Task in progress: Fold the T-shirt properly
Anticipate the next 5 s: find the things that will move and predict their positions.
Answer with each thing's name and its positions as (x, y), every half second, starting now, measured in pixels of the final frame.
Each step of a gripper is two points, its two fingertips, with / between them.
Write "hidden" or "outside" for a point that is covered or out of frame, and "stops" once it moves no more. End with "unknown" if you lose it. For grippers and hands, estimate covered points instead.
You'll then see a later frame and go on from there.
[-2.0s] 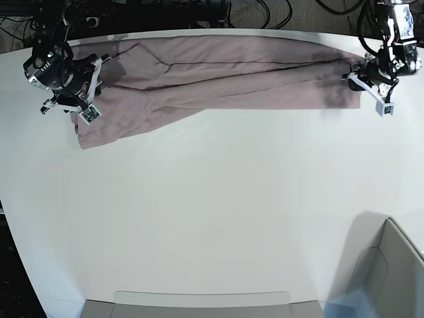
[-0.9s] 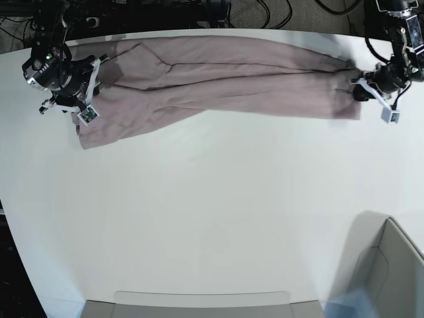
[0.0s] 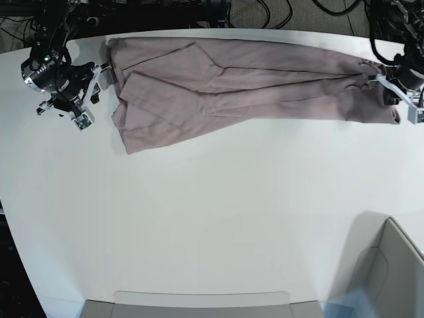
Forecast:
mauve T-shirt: (238, 87) (213, 87) (207, 88) (207, 88) (206, 88) (212, 88) (219, 87) (209, 94) (150, 114) (153, 112) (164, 111)
robot's left gripper: (387, 95)/(386, 95) (297, 88)/(296, 87) (260, 89)/(258, 88) (251, 92)/(241, 88) (267, 93)/(257, 90) (268, 88)/(259, 84) (268, 88)/(259, 85) (270, 88)/(261, 84) (273, 86)/(264, 82) (302, 85)/(292, 83) (302, 85)/(293, 83)
robot's right gripper: (94, 101)/(84, 108) (96, 101)/(85, 107) (96, 100)/(85, 107) (97, 100)/(86, 106) (96, 91)/(87, 94) (125, 97)/(118, 99) (158, 90)/(150, 94) (155, 107)/(153, 108) (67, 145)/(65, 145) (108, 141)/(107, 142) (181, 119)/(180, 121)

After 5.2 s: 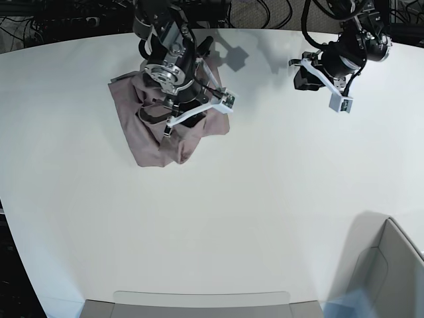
mauve T-shirt: (169, 111) (170, 109) (170, 107) (171, 107) (172, 107) (181, 120) (187, 128) (196, 127) (203, 128) (227, 139) (266, 155)
robot's left gripper: (302, 85)/(293, 83) (302, 85)/(293, 83) (284, 86)/(282, 85) (207, 79)/(207, 78) (189, 78)/(189, 78) (248, 142)/(248, 142) (199, 88)/(199, 88) (253, 137)/(253, 137) (197, 116)/(197, 116) (204, 109)/(204, 109) (268, 134)/(268, 133)
robot's right gripper: (192, 111)/(192, 113) (227, 92)/(225, 101) (170, 152)/(170, 152) (108, 138)/(108, 139) (111, 126)/(111, 126) (137, 107)/(137, 107) (114, 157)/(114, 157) (158, 119)/(158, 119) (68, 134)/(67, 134) (71, 105)/(71, 105) (78, 104)/(78, 104)

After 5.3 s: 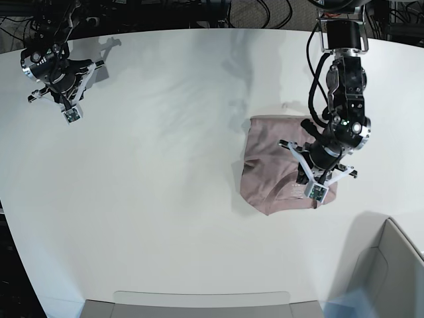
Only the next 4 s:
mauve T-shirt: (290, 165) (293, 166) (314, 160) stops
robot's left gripper: (291, 172)/(291, 172) (285, 149)/(285, 149) (312, 147)/(312, 147) (330, 118)/(330, 118) (333, 20)/(333, 20) outside outside (271, 0)/(271, 0) (252, 12)/(252, 12)
robot's right gripper: (78, 99)/(78, 99) (78, 98)/(78, 98) (78, 99)/(78, 99) (85, 81)/(85, 81) outside outside outside (139, 4)/(139, 4) outside

